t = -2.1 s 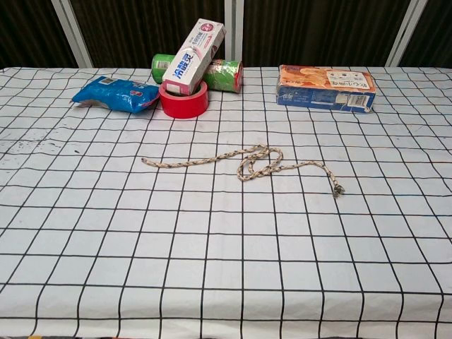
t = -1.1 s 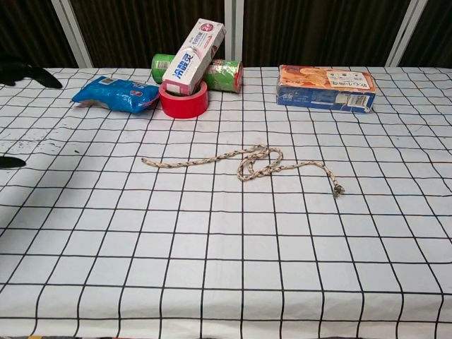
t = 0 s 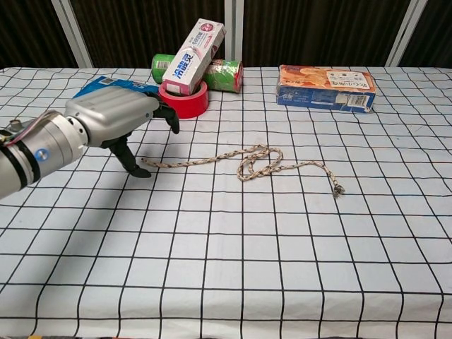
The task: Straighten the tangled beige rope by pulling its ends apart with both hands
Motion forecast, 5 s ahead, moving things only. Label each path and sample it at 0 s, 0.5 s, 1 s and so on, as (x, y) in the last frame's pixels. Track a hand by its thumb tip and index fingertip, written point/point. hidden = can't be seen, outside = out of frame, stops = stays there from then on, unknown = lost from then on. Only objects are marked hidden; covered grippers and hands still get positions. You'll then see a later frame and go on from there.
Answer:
beige braided rope: (250, 165) (250, 165) (250, 165) (250, 165) (250, 164) (250, 164) (249, 163) (244, 161) (241, 160) stops
left robot hand: (150, 175)/(177, 132) (153, 174)/(168, 147) (162, 168)/(171, 152) (164, 167)/(168, 157) (165, 166)/(167, 161) (166, 167)/(166, 162) (165, 164)/(164, 159) (152, 151)/(153, 146) (145, 148)/(145, 143) (139, 148)/(140, 143) (135, 147)/(135, 142)
right robot hand: outside outside outside outside outside outside outside outside (435, 157)/(430, 89) (360, 166)/(354, 98) (332, 183)/(328, 116)

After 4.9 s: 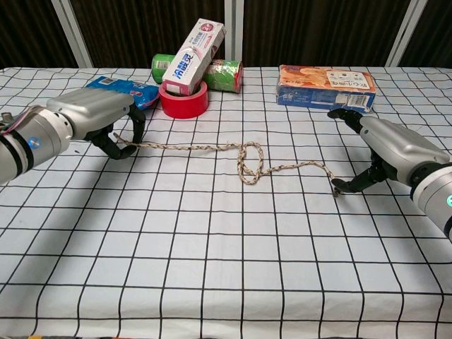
beige braided rope: (238, 160) (238, 159) (239, 159) (239, 158) (239, 159) (239, 158) (239, 158) (241, 158) (243, 158) (247, 158) (253, 159)
left robot hand: (135, 148)/(136, 143) (134, 147)/(134, 142) (135, 148)/(135, 143) (134, 149)/(134, 144) (135, 149)/(135, 144) (134, 148)/(134, 143) (133, 148)/(133, 143) (133, 149)/(133, 144) (130, 147)/(130, 142) (120, 143)/(121, 138) (104, 139)/(105, 133)
right robot hand: (333, 182)/(328, 114) (332, 185)/(328, 121) (341, 182)/(336, 122) (340, 178)/(335, 135) (338, 179)/(335, 160) (338, 175)/(334, 165) (337, 174)/(335, 167) (343, 173)/(342, 168) (349, 169)/(348, 163) (365, 166)/(364, 161) (388, 166)/(386, 161)

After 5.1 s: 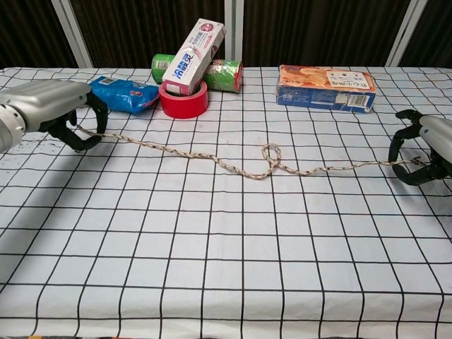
beige braided rope: (254, 159) (256, 160) (247, 153) (247, 162) (247, 165) (247, 167) (253, 172) stops
left robot hand: (100, 138)/(100, 133) (73, 141)/(73, 136) (47, 139)/(46, 134) (46, 146)/(46, 141) (44, 153)/(44, 148) (45, 158)/(45, 153) (45, 158)/(48, 153) (42, 143)/(47, 135) (38, 119)/(44, 101) (32, 115)/(37, 95) outside
right robot hand: (394, 167)/(392, 161) (431, 157)/(429, 152) (451, 165)/(451, 158) (451, 174)/(451, 169) (451, 177)/(451, 171) (451, 177)/(451, 170) (451, 177)/(451, 167) (451, 177)/(451, 166) outside outside outside

